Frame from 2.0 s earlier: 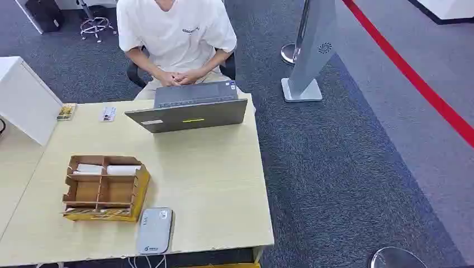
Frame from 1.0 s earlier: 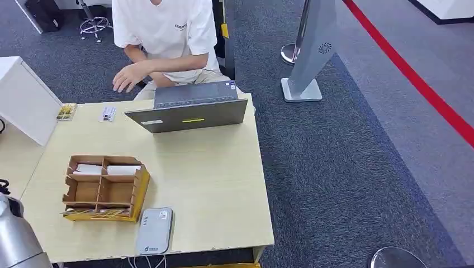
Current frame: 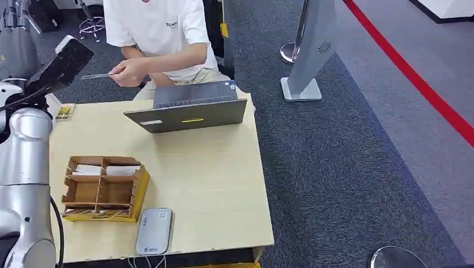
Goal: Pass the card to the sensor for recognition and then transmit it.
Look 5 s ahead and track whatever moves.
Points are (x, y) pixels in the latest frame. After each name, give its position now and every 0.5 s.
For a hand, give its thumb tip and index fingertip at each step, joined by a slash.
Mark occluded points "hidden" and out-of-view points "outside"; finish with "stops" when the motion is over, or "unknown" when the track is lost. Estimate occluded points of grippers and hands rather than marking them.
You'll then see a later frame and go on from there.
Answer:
white ID card: (96, 76) hidden hidden hidden hidden (70, 79) (102, 133) (114, 165) (126, 193) (129, 205) (132, 212)
five-fingered robot hand: (41, 32)/(25, 2) (50, 21)/(42, 3) (50, 27)/(44, 10) (44, 34)/(39, 21) (44, 40)/(39, 27) (64, 75)/(65, 64) (94, 132)/(100, 126) (107, 164)/(112, 158) (118, 191)/(124, 186) (122, 203)/(128, 197) (125, 210)/(130, 204)
human hand on the right: (112, 76)/(109, 73) (100, 54)/(95, 59) (87, 63)/(82, 66) (78, 65)/(73, 68) (94, 59)/(90, 63) (144, 60)/(144, 65) (171, 75)/(176, 84) stops

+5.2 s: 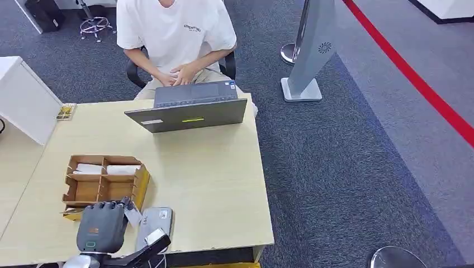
white ID card: (133, 214) (137, 220) (139, 223) (139, 223) (139, 224) (138, 220) (112, 180) (54, 119) (37, 103) (39, 96) (73, 87)
five-fingered robot hand: (126, 212)/(131, 206) (132, 218)/(137, 212) (134, 221)/(138, 215) (134, 221)/(138, 215) (134, 221)/(138, 216) (132, 218)/(136, 212) (104, 180)/(109, 172) (45, 121)/(49, 112) (27, 105)/(30, 95) (25, 103)/(23, 85) (40, 111)/(19, 66)
human hand on the right: (171, 72)/(174, 84) (171, 72)/(173, 84) (171, 72)/(173, 84) (171, 73)/(172, 84) (170, 73)/(172, 84) (170, 74)/(172, 84) (161, 61)/(158, 67) (115, 80)/(104, 84) (75, 90)/(63, 91) (52, 91)/(40, 90) (87, 82)/(77, 81)

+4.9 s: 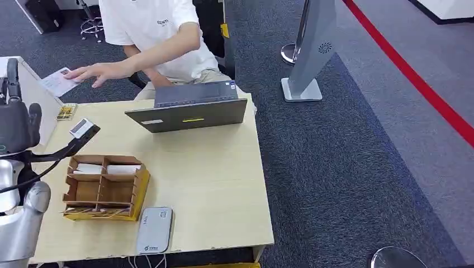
white ID card: (59, 82) (127, 106) (129, 109) stops
five-fingered robot hand: (35, 105)/(13, 60) (63, 134)/(46, 89) (111, 174)/(109, 134) (130, 205)/(132, 167) (131, 220)/(130, 180) (130, 231)/(124, 188) (124, 238)/(116, 195) (116, 240)/(105, 196) (105, 240)/(91, 197) (99, 238)/(81, 196) (97, 235)/(78, 194)
human hand on the right: (75, 78)/(64, 76) (134, 98)/(127, 101) (137, 101)/(130, 104) (145, 77)/(141, 80) (159, 74)/(157, 80) (171, 78)/(171, 85) stops

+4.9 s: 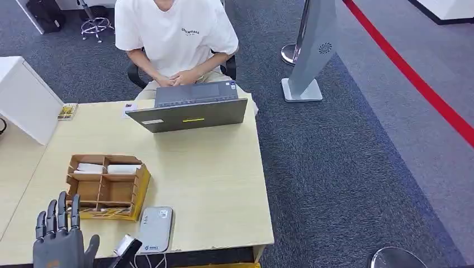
small yellowish packet: (106, 212) (106, 212) (106, 212) (106, 212) (106, 212) (106, 212) (106, 212) (106, 212) (107, 210) (107, 208) (92, 174)
five-fingered robot hand: (96, 236)/(77, 195) (101, 230)/(84, 190) (107, 225)/(91, 185) (109, 222)/(93, 182) (109, 222)/(93, 183) (107, 222)/(92, 184) (107, 222)/(92, 184) (103, 215)/(95, 202) (102, 212)/(98, 202) (100, 210)/(101, 202) (80, 176)/(83, 169)
human hand on the right: (170, 78)/(171, 84) (170, 77)/(171, 84) (170, 77)/(170, 84) (169, 76)/(170, 85) (170, 73)/(167, 85) (170, 72)/(166, 84) (170, 73)/(166, 84) (170, 73)/(167, 84) (170, 73)/(167, 84) (170, 73)/(167, 84) (162, 68)/(158, 77)

